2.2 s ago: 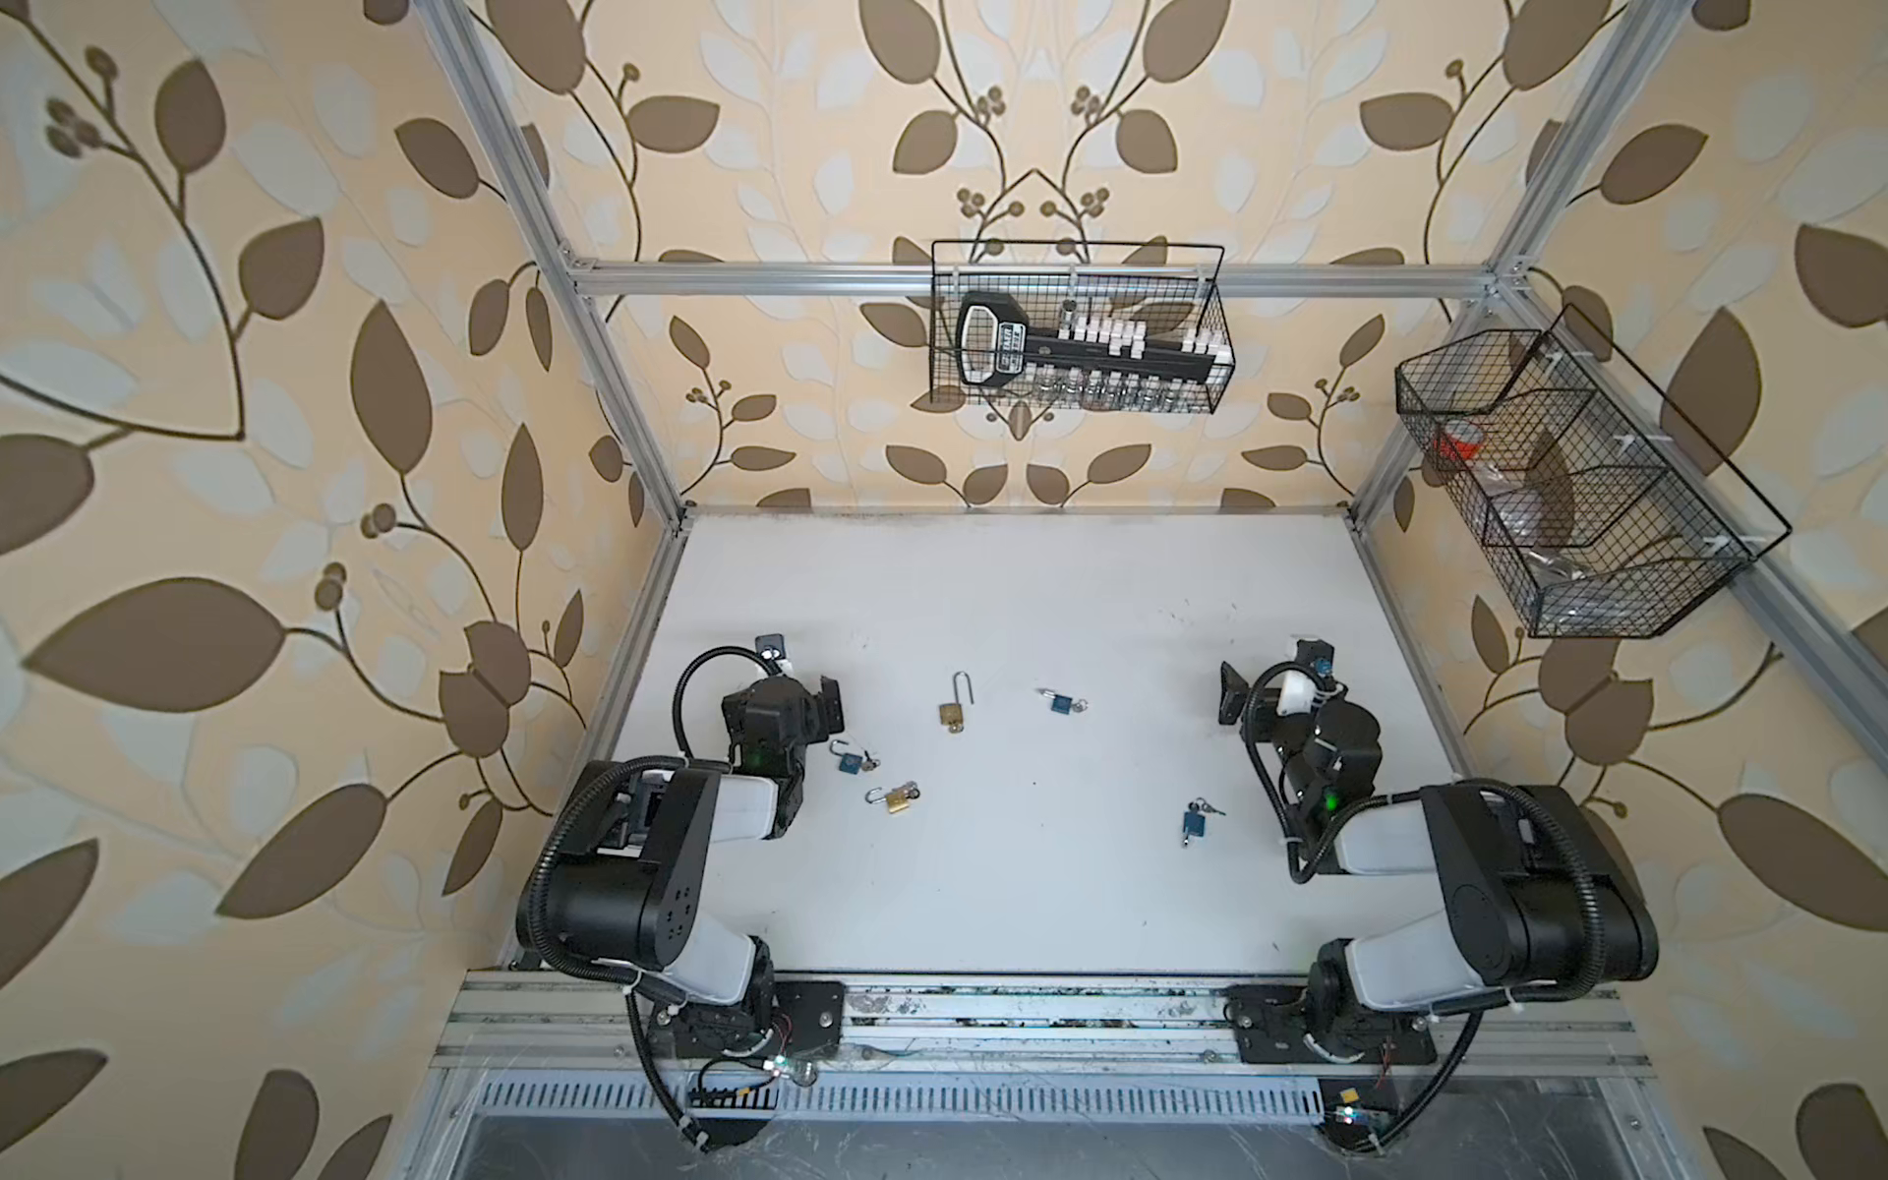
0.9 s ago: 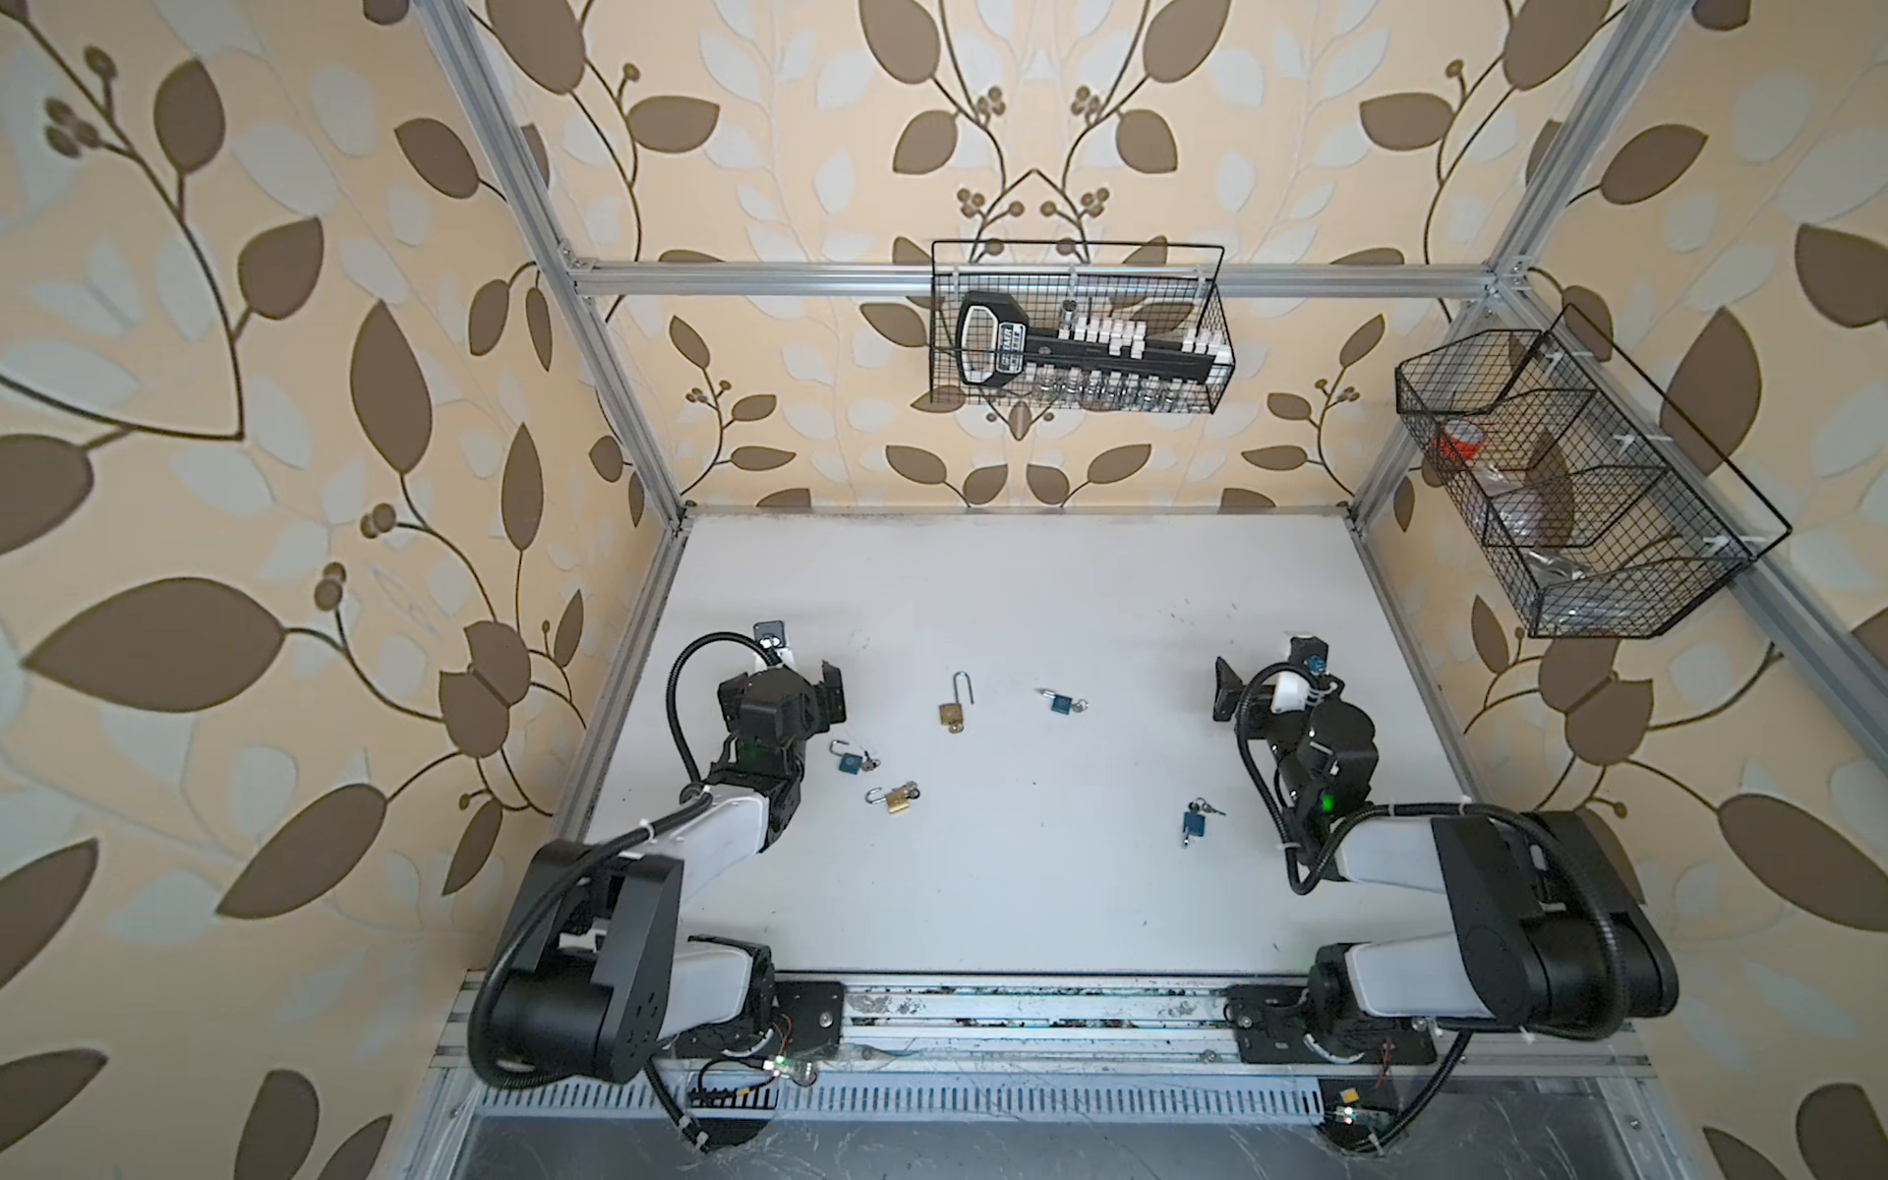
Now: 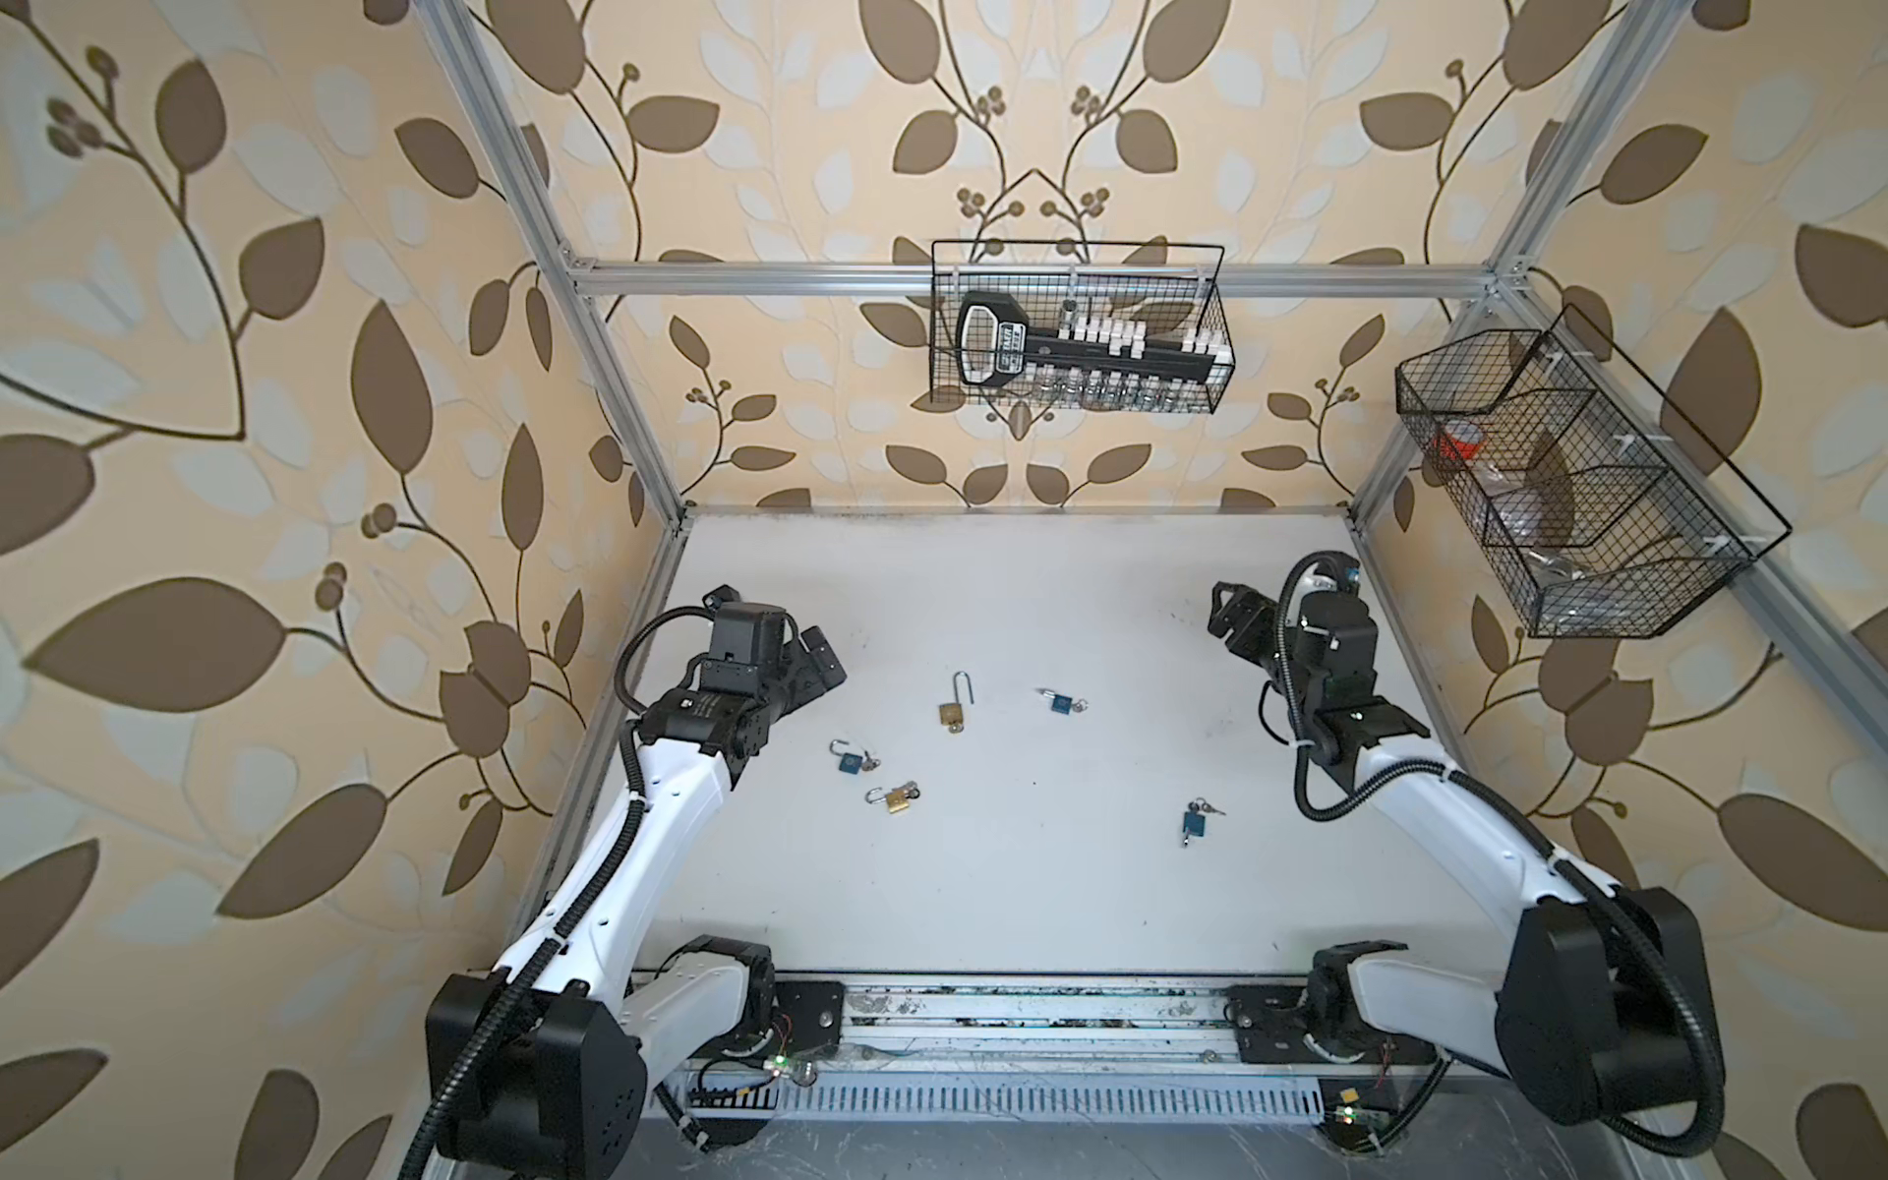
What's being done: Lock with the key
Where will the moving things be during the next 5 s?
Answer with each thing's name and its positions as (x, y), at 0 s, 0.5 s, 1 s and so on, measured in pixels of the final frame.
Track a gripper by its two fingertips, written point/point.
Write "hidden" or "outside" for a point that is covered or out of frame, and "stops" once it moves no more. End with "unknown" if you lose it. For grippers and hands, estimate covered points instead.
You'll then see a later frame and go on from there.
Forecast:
blue padlock with keys: (853, 758) (853, 758) (853, 758) (853, 758) (853, 758) hidden hidden hidden hidden (912, 605) (999, 574)
left gripper: (814, 628)/(844, 676) (826, 640)/(858, 690) (761, 643)/(808, 670) (721, 637)/(778, 658) (708, 631)/(773, 649) (708, 634)/(773, 652) (708, 638)/(773, 655) (708, 640)/(773, 658) (706, 634)/(771, 653) (731, 574)/(791, 597) (825, 523)/(886, 535)
right gripper: (1218, 584)/(1212, 631) (1018, 670)/(1062, 720) (926, 726)/(985, 758) (876, 750)/(931, 773) (841, 767)/(894, 779) (842, 776)/(888, 785) (844, 781)/(883, 790) (844, 777)/(874, 786) (842, 767)/(863, 776) (893, 639)/(904, 650) (991, 575)/(995, 591)

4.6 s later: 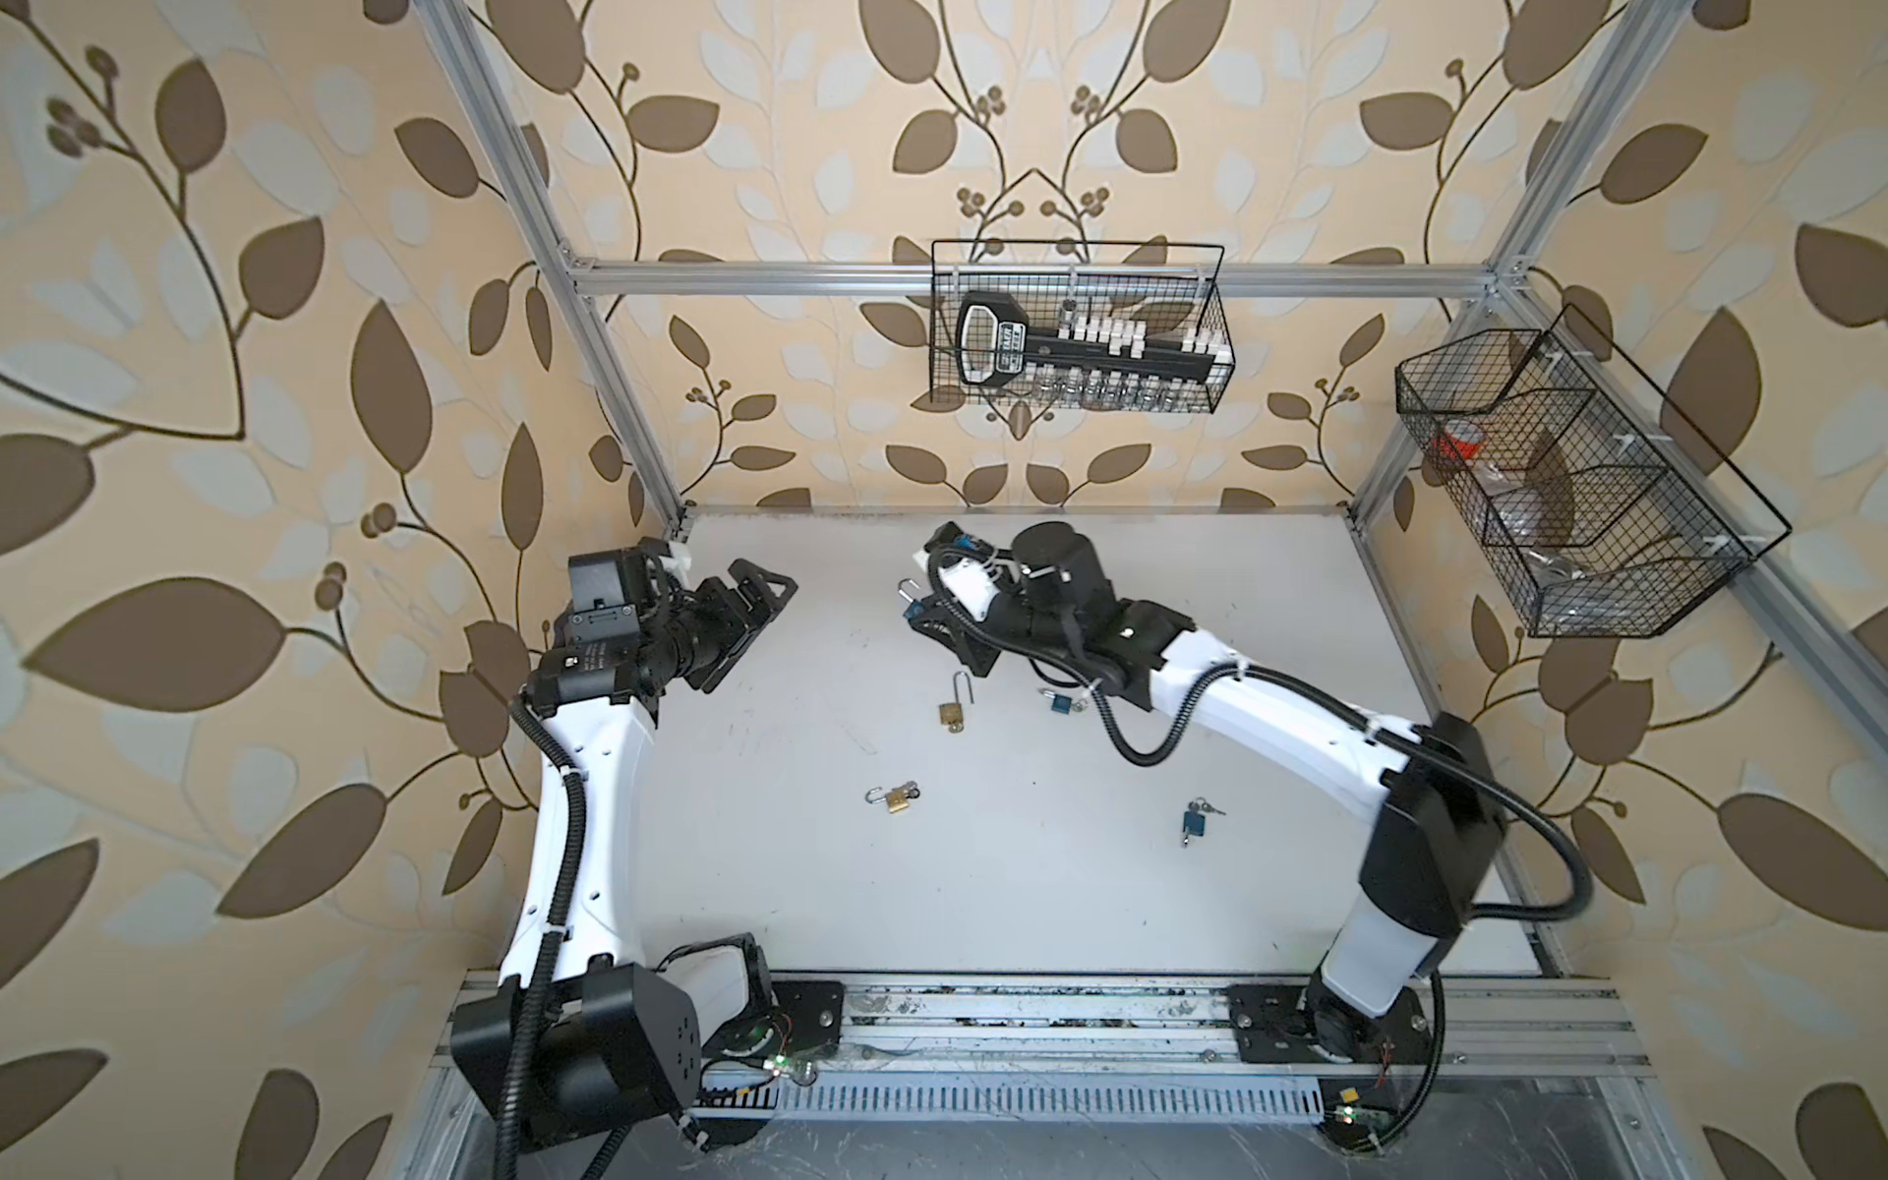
blue padlock with keys: (912, 605) (1021, 566) (1021, 602) (1019, 625) (1018, 635) (1025, 635) (1031, 634) (1033, 636) (1033, 639) (1039, 622) (1026, 561)
left gripper: (737, 560)/(797, 584) (847, 513)/(909, 522) (948, 543)/(970, 609) (1004, 585)/(1003, 657) (1018, 607)/(1012, 665) (1017, 609)/(1015, 658) (1015, 609)/(1015, 653) (1015, 613)/(1015, 643) (1015, 618)/(1015, 633) (1024, 608)/(1024, 618) (1013, 552)/(1011, 559)
right gripper: (906, 608)/(915, 619) (1012, 566)/(1015, 584) (1014, 598)/(1021, 620) (1015, 618)/(1024, 643) (1017, 626)/(1024, 653) (1025, 625)/(1033, 655) (1031, 622)/(1038, 655) (1033, 622)/(1038, 655) (1033, 624)/(1038, 657) (1037, 596)/(1036, 656) (1078, 534)/(1073, 590)

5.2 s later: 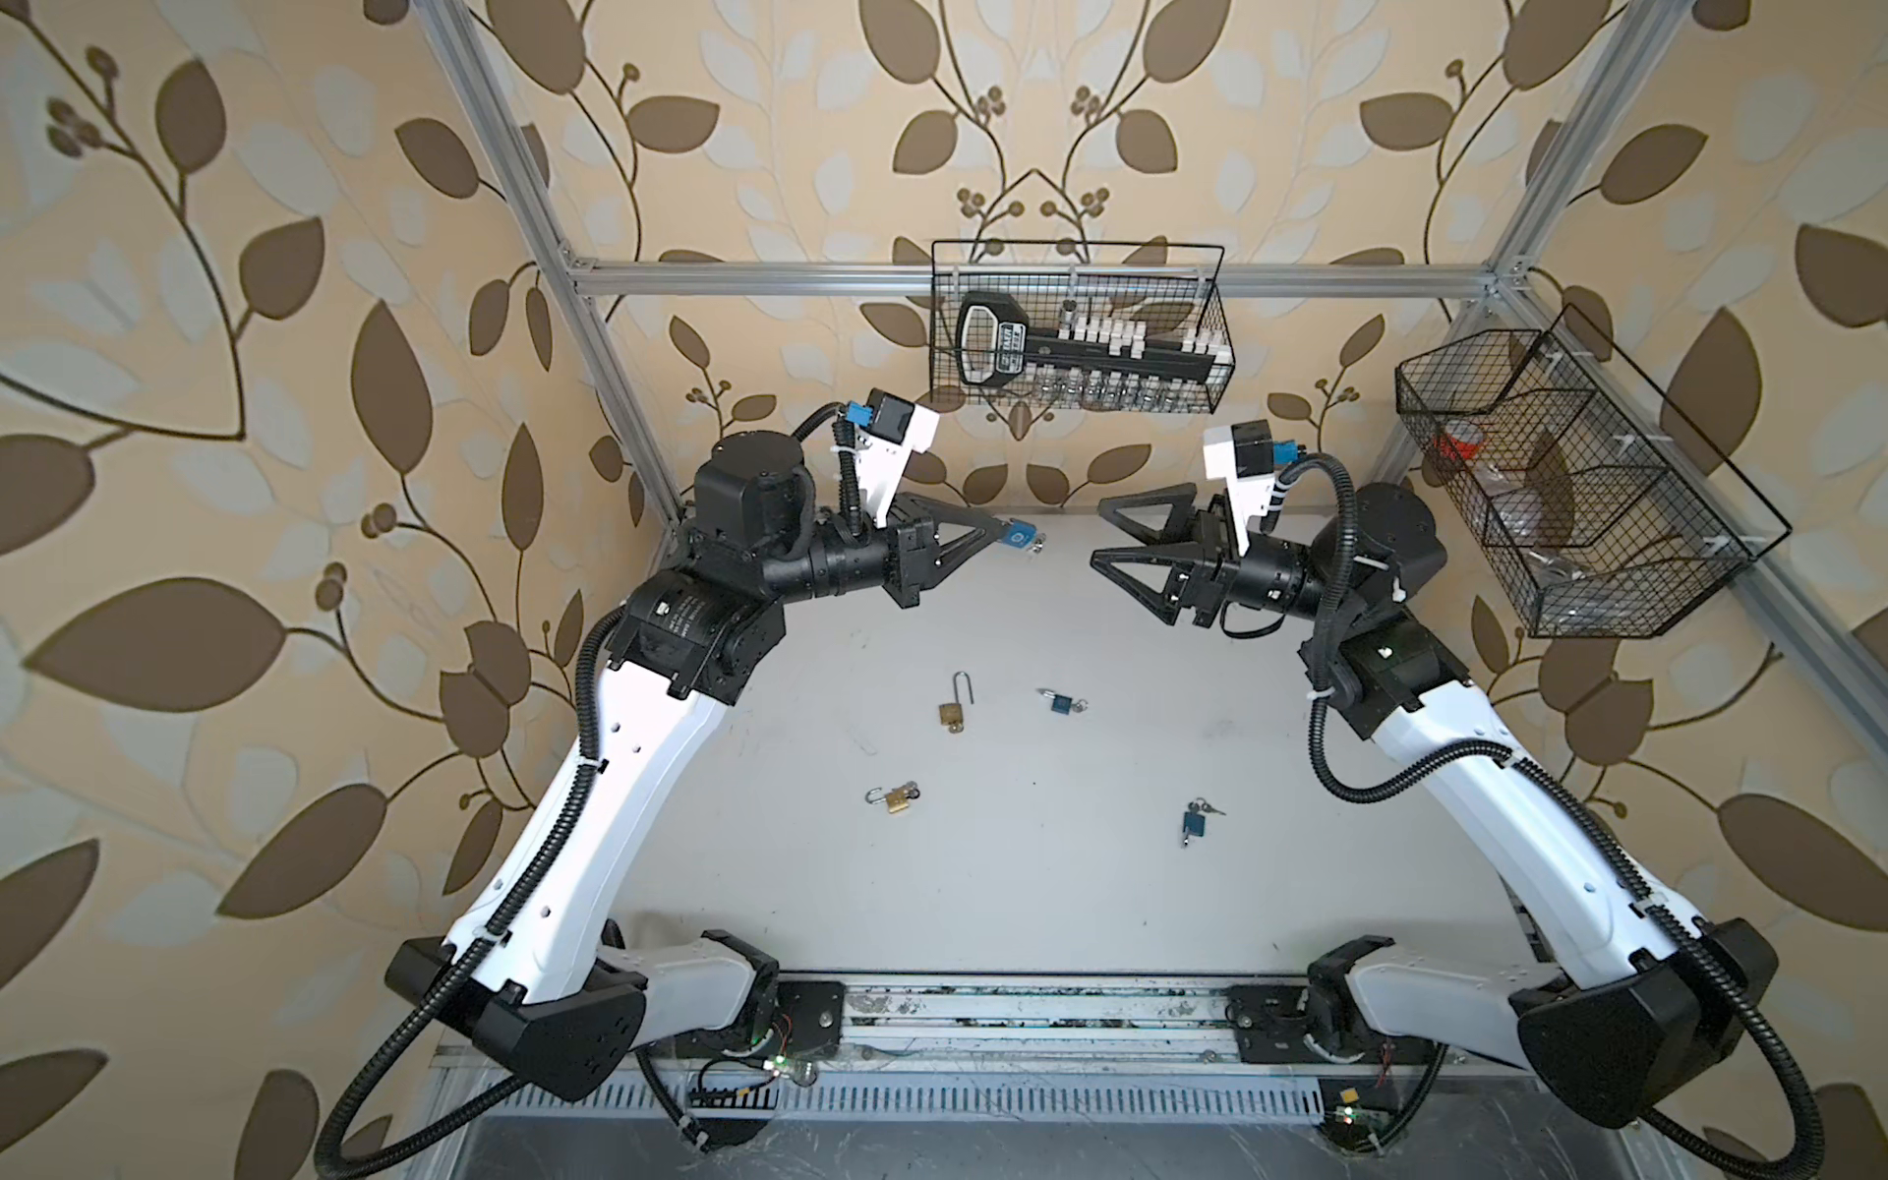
blue padlock with keys: (1018, 534) (1033, 543) (1044, 549) (1047, 552) (1044, 555) (1046, 554) (1054, 550) (1082, 553) (1091, 577) stops
left gripper: (1006, 525)/(1003, 531) (1012, 534)/(1012, 543) (1024, 537)/(1024, 546) (1024, 540)/(1024, 549) (1024, 543)/(1024, 552) (1026, 544)/(1026, 554) (1036, 538)/(1036, 550) (1034, 551)/(1050, 582) (1029, 556)/(1054, 605) (1039, 564)/(1061, 608) (1041, 566)/(1059, 601)
right gripper: (1097, 507)/(1091, 558) (1056, 525)/(1065, 581) (1056, 522)/(1065, 581) (1049, 544)/(1047, 579) (1044, 549)/(1044, 569) (1046, 550)/(1046, 568) (1054, 542)/(1054, 562) (1087, 545)/(1087, 565) (1096, 568)/(1096, 589) stops

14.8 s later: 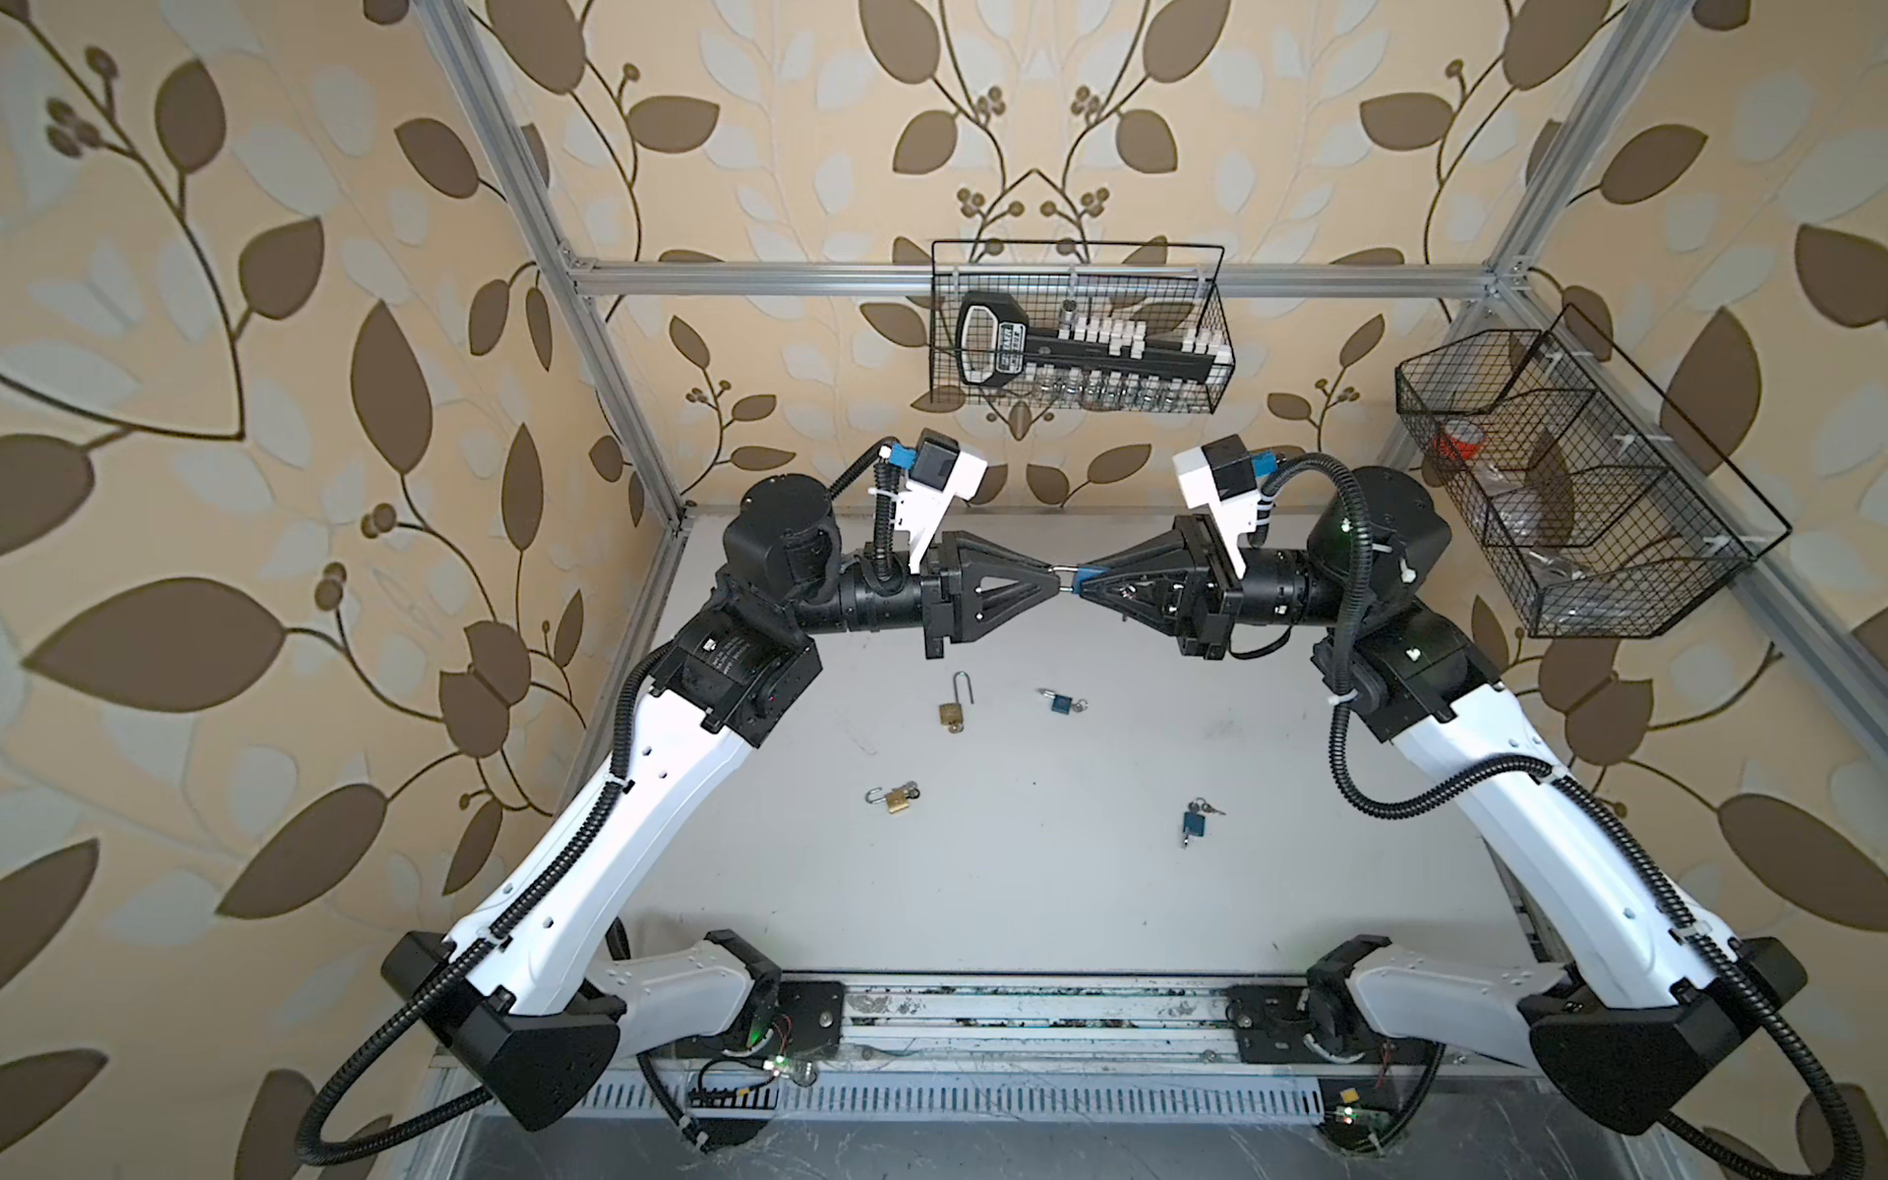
blue padlock with keys: (1086, 578) (1081, 582) (1074, 584) (1080, 588) (1090, 589) (1097, 590) (1105, 598) (1109, 608) stops
left gripper: (1056, 572)/(1059, 587) (1056, 572)/(1057, 585) (1054, 569)/(1054, 581) (1058, 570)/(1060, 582) (1066, 571)/(1068, 583) (1070, 573)/(1075, 594) (1067, 583)/(1083, 621) (1067, 593)/(1083, 625) stops
right gripper: (1080, 572)/(1080, 593) (1078, 574)/(1075, 595) (1071, 577)/(1068, 599) (1075, 580)/(1072, 602) (1084, 578)/(1080, 599) (1092, 579)/(1086, 600) (1099, 589)/(1094, 610) (1106, 599)/(1103, 620) stops

